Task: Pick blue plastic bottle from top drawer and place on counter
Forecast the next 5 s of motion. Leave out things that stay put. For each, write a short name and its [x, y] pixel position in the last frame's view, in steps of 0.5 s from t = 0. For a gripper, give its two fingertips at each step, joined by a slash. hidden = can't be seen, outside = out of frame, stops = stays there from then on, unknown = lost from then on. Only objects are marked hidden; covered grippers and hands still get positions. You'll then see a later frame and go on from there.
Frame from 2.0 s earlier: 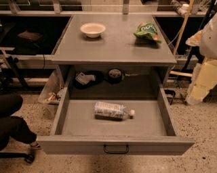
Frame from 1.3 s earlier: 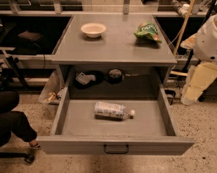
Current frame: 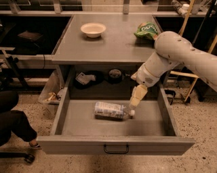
clear plastic bottle with blue label: [114, 111] [114, 111] [114, 111] [114, 111] [114, 111] [114, 111] [114, 111] [116, 107] [118, 104] [125, 95] [138, 74]
robot gripper with yellow fingers: [131, 108]/[131, 78] [123, 113]/[126, 82] [111, 113]/[119, 86] [110, 113]/[119, 89] [111, 122]/[119, 97] [111, 127]/[119, 102] [111, 125]/[118, 104] [114, 120]/[121, 102] [117, 114]/[124, 100] [123, 104]/[130, 91] [135, 85]/[142, 72]

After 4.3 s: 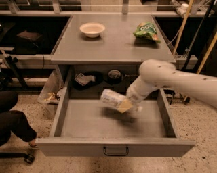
clear plastic bottle with blue label: [120, 101] [134, 81] [147, 60] [152, 43] [136, 31] [123, 24] [119, 31] [119, 35] [119, 35] [120, 35] [121, 36]
robot gripper with yellow fingers: [119, 111]/[125, 98] [131, 91]/[138, 78] [144, 72]/[151, 59] [147, 55]/[154, 42] [132, 42]/[139, 30] [120, 36]/[126, 24] [118, 41]/[123, 30] [118, 45]/[123, 34] [118, 45]/[123, 34] [118, 45]/[123, 34] [117, 46]/[124, 31]

